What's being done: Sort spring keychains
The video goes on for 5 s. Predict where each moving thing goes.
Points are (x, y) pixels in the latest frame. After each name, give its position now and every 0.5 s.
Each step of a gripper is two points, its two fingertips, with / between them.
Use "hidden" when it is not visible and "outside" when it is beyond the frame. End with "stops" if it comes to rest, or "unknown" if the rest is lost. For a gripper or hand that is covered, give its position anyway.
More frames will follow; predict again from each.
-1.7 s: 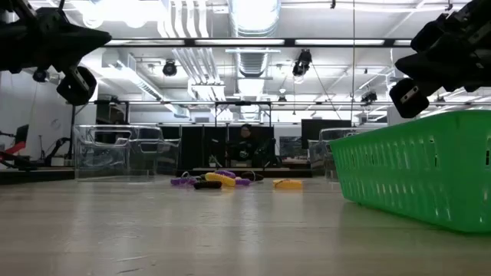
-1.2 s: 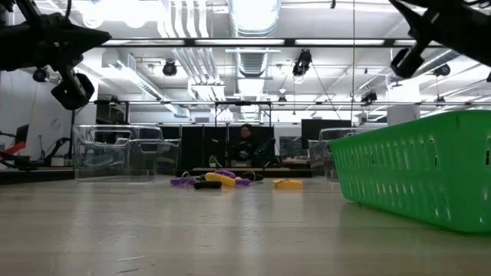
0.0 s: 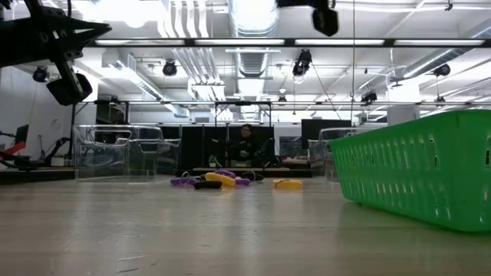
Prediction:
black spring keychain: (252, 176) (252, 176) (252, 176) (252, 176) (252, 176) (253, 160) (255, 118) (283, 80) (323, 72) (343, 133) hidden
robot's right gripper: (275, 7)/(276, 9) (241, 69)/(248, 78) (244, 131)/(241, 133) (245, 158)/(246, 158) (247, 173)/(248, 172) (264, 178)/(264, 177) (255, 116)/(255, 116) (288, 71)/(288, 71) (326, 70)/(326, 70) (343, 128)/(343, 128) (356, 158)/(356, 158)

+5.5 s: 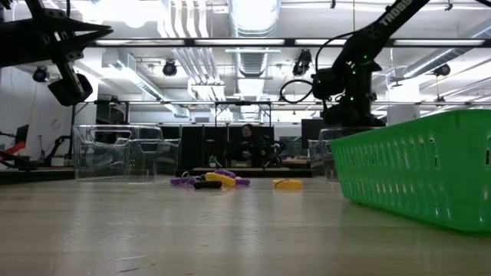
black spring keychain: (208, 185) (208, 185) (208, 185) (208, 185) (208, 185) (208, 185) (209, 185) (210, 185) (211, 185) (209, 173) (206, 159)
robot's left gripper: (111, 34)/(111, 34) (111, 35)/(111, 34) (113, 37)/(113, 37) (114, 40)/(114, 40) (122, 21)/(122, 21) (155, 34)/(158, 16) (191, 73)/(194, 58) (196, 126)/(192, 121) (207, 177)/(203, 180) (203, 186)/(203, 188) (209, 133)/(209, 133)
robot's right gripper: (353, 159)/(356, 159) (335, 133)/(343, 135) (295, 84)/(300, 88) (269, 56)/(274, 63) (269, 52)/(273, 61) (269, 57)/(274, 67) (276, 40)/(280, 50) (313, 6)/(316, 19) (331, 5)/(333, 20) outside/(325, 14) outside/(324, 12)

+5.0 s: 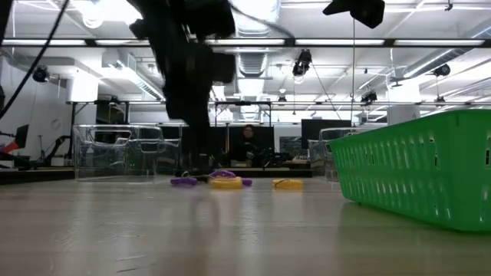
black spring keychain: (206, 159) (226, 12) hidden hidden hidden (289, 44) (310, 77) (344, 133) hidden hidden hidden
robot's left gripper: (209, 133)/(209, 133) outside outside outside outside outside outside outside outside outside (217, 39)/(224, 17)
robot's right gripper: outside/(324, 12) outside outside outside outside (270, 7)/(270, 8) (325, 80)/(325, 80) (345, 130)/(345, 130) (355, 147)/(356, 147) (335, 132)/(346, 136) (313, 79)/(323, 87)

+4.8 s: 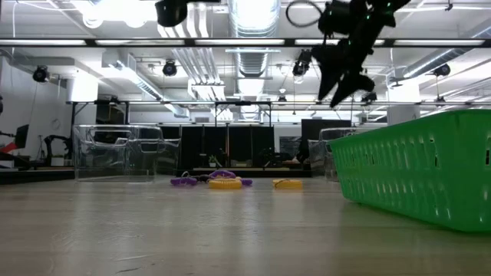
black spring keychain: (201, 179) (201, 179) (201, 179) (204, 172) (207, 165) (221, 120) (253, 20) hidden hidden hidden (314, 50)
purple spring keychain: (183, 182) (183, 182) (183, 182) (189, 182) (195, 183) (199, 183) stops
robot's left gripper: (219, 2)/outside (207, 90)/(217, 77) (196, 154)/(204, 152) (192, 180)/(198, 182) (201, 174)/(202, 174) (225, 124)/(225, 124) (252, 6)/(252, 6) outside outside outside outside
robot's right gripper: (319, 100)/(329, 106) (313, 58)/(321, 69) (311, 48)/(320, 61) (308, 42)/(316, 57) (307, 41)/(315, 56) (307, 41)/(314, 55) (300, 19)/(302, 36) outside outside outside (324, 62)/(324, 62)

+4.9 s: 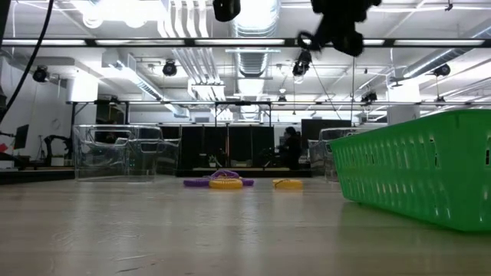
black spring keychain: (308, 41) (334, 86) hidden hidden hidden hidden hidden hidden hidden hidden hidden
yellow spring keychain: (226, 184) (226, 184) (226, 184) (226, 184) (226, 184) (226, 184) (226, 184) (226, 184) (229, 184) (239, 139) (250, 30)
robot's left gripper: outside (261, 5)/outside (258, 10)/outside (258, 14)/outside (253, 19)/outside (233, 73)/(239, 56) (224, 126)/(227, 116) (222, 168)/(221, 165) (222, 187)/(222, 187) (232, 146)/(233, 146) (250, 5)/(250, 5)
robot's right gripper: (312, 46)/(312, 46) (344, 90)/(345, 90) (351, 138)/(351, 138) (354, 155)/(357, 155) (338, 108)/(350, 113) (328, 38)/(337, 50) (329, 36)/(338, 49) (328, 35)/(337, 48) (327, 33)/(336, 47) (327, 32)/(336, 46) outside/(317, 0)

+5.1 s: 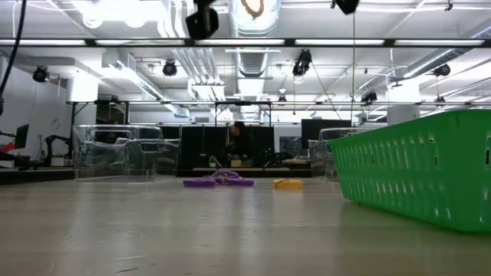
yellow spring keychain: (252, 5) hidden hidden hidden hidden (417, 19) (418, 106) (419, 164) (421, 182) (422, 196) (422, 196)
robot's left gripper: outside outside outside outside outside outside outside outside (269, 38)/(273, 8) (281, 125)/(286, 110) (278, 176)/(282, 174)
robot's right gripper: outside outside outside outside outside (417, 38)/(416, 39) (442, 145)/(441, 146) (462, 42)/(435, 78) outside outside outside

